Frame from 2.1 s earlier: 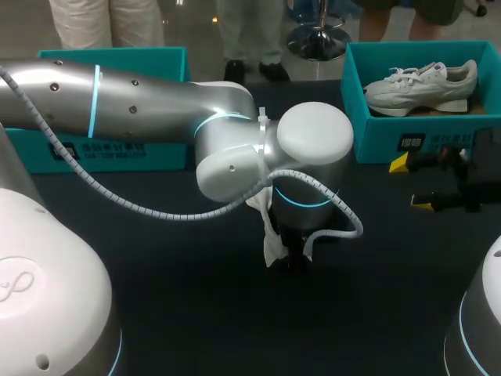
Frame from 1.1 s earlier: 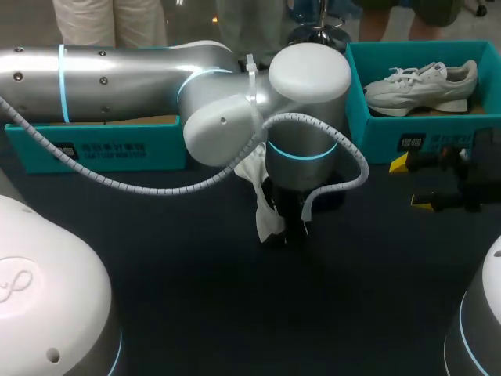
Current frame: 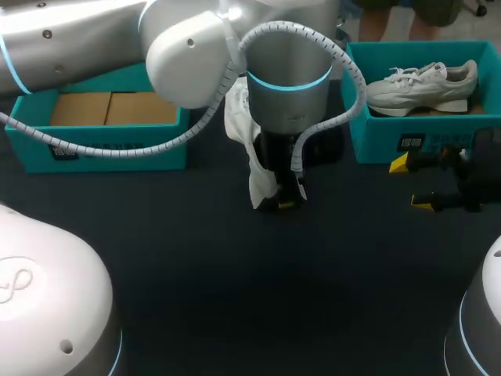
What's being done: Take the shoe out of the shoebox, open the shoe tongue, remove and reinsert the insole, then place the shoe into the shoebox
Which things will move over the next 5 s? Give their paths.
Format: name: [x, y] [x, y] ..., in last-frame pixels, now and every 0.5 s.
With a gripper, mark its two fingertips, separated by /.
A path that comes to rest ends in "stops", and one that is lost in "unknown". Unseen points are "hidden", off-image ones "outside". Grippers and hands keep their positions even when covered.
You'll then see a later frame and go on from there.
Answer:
white sneaker with black side logo: [264, 136] [258, 132] [237, 117] [205, 104] [177, 101] [147, 93] [117, 84] [86, 75] [55, 67] [43, 63] [43, 63]
robot's left gripper: [282, 198]/[284, 205] [281, 198]/[283, 204] [255, 173]/[256, 180] [215, 153]/[216, 159] [178, 144]/[178, 150] [142, 136]/[141, 142] [107, 123]/[105, 128] [74, 112]/[73, 117] [41, 105]/[40, 110] [28, 99]/[26, 104] [30, 99]/[28, 104]

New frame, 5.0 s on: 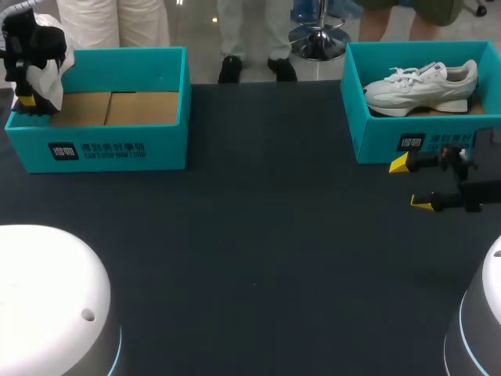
white sneaker with black side logo: [43, 63] [53, 65] [67, 70] [73, 74] [75, 76] [77, 78] [79, 79] [81, 80] [95, 88] [104, 102] [109, 116]
robot's left gripper: [30, 99]/[28, 104] [18, 94]/[14, 98] [13, 92]/[6, 95] [10, 89]/[2, 91] [5, 83]/outside [2, 78]/outside [4, 75]/outside [16, 78]/[9, 78] [33, 90]/[26, 90] [46, 105]/[40, 105] [52, 121]/[46, 121]

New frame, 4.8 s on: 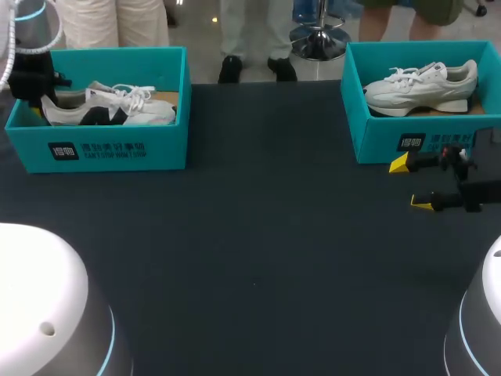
white sneaker with black side logo: [108, 112] [110, 122] stops
robot's left gripper: [49, 115]/[43, 115] [54, 128]/[48, 128] [63, 129]/[42, 128] [64, 110]/[31, 110] [53, 81]/[12, 83] [45, 61]/[3, 71] [51, 66]/[9, 81] [57, 72]/[16, 90] stops
robot's right gripper: [391, 170]/[411, 199] [391, 170]/[411, 199] [391, 170]/[411, 199] [391, 170]/[411, 199] [391, 170]/[411, 199] [391, 170]/[411, 199] [391, 170]/[411, 199] [391, 170]/[411, 199] [399, 162]/[419, 188] [428, 139]/[455, 162] [434, 113]/[466, 132]

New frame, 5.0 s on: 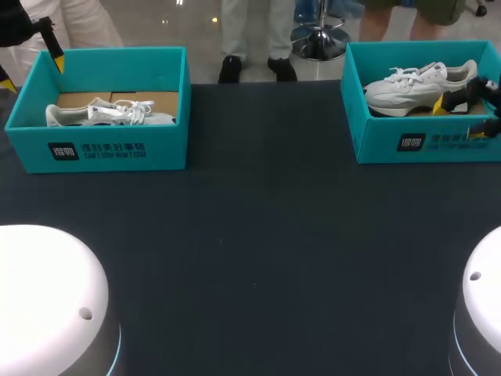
robot's right gripper: [434, 113]/[466, 132] [432, 88]/[467, 106] [429, 87]/[466, 103] [440, 72]/[479, 82] [449, 62]/[486, 67] [460, 61]/[497, 63] [461, 57]/[498, 59] [463, 53]/outside [459, 54]/[496, 60] [460, 53]/[497, 60] [460, 59]/[495, 67]

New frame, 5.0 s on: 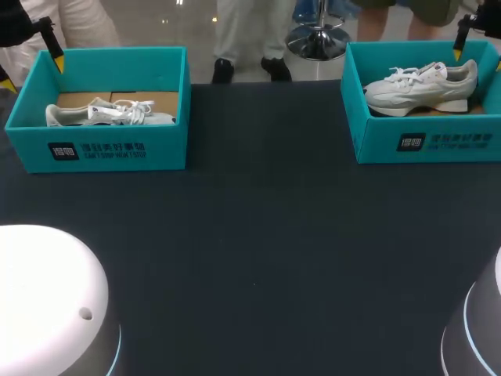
robot's right gripper: [460, 59]/[495, 67] [458, 65]/[493, 70] [456, 72]/[491, 76] [452, 81]/[486, 85] [452, 85]/[484, 89] [459, 85]/[479, 87] [462, 88]/[478, 90] [464, 90]/[477, 91] [458, 89]/[485, 90] [462, 88]/[479, 88] [468, 88]/[477, 88]

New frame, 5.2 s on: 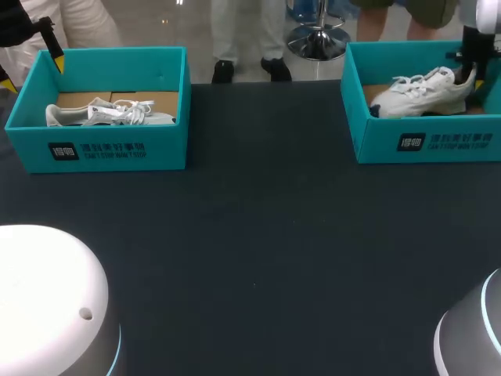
white sneaker with plain side: [423, 96] [423, 94] [428, 78] [429, 63] [431, 48] [432, 40] [429, 45] [423, 51] [407, 67] [390, 85] [369, 106]
robot's right gripper: [470, 88]/[474, 88] [471, 87]/[475, 87] [479, 70]/[483, 70] [484, 47]/[488, 47] [488, 30]/[493, 30] [488, 27]/[492, 27] [493, 26]/[497, 26] [484, 38]/[488, 38] [469, 53]/[474, 53] [459, 67]/[464, 67] [433, 93]/[438, 92]

